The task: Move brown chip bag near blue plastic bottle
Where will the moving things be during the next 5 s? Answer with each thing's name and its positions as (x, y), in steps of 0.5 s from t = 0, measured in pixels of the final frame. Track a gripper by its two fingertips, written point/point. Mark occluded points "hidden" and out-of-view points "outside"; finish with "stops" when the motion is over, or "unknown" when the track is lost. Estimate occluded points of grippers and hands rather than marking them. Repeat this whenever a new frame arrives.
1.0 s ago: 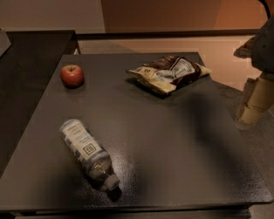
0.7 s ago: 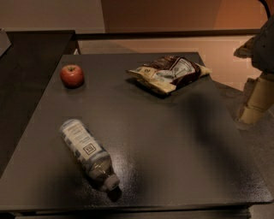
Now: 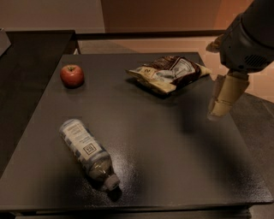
brown chip bag: (169, 74) (169, 74) (169, 74) (169, 74) (169, 74) (169, 74) (169, 75) (169, 74) (170, 72) (167, 73) (162, 76)
robot gripper: (213, 118)/(207, 49) (190, 108)/(186, 44) (171, 99)/(169, 40) (157, 95)/(159, 38) (154, 93)/(158, 40) (154, 93)/(159, 46) (154, 96)/(159, 53) (155, 94)/(159, 61) (157, 86)/(159, 69) (157, 81)/(159, 70) (155, 77)/(157, 68)

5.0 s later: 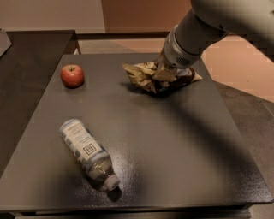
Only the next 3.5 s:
brown chip bag: (162, 76) (154, 86) (145, 99) (137, 111) (132, 121) (130, 122) (129, 123) (128, 124)
blue plastic bottle: (88, 153) (88, 153) (88, 153) (88, 153) (88, 153) (87, 153) (84, 155) (82, 157)
robot gripper: (155, 77)/(157, 68) (150, 88)/(151, 79) (143, 103)/(144, 92) (137, 118)/(138, 107) (132, 131)/(134, 120) (130, 134)/(132, 122) (136, 149)/(129, 108) (142, 163)/(127, 94)

